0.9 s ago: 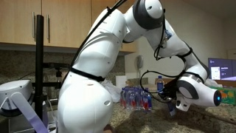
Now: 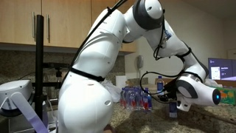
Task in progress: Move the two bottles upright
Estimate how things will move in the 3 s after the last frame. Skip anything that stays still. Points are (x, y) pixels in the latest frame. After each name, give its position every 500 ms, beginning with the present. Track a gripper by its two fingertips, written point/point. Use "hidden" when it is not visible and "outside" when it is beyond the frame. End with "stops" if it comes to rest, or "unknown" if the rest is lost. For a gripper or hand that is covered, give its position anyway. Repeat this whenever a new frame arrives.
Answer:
gripper: (158, 97)/(166, 91) (160, 100)/(166, 92) (164, 87)/(167, 78) (155, 77)/(156, 69) (150, 78)/(148, 73) (155, 78)/(149, 77) (161, 74)/(151, 76)

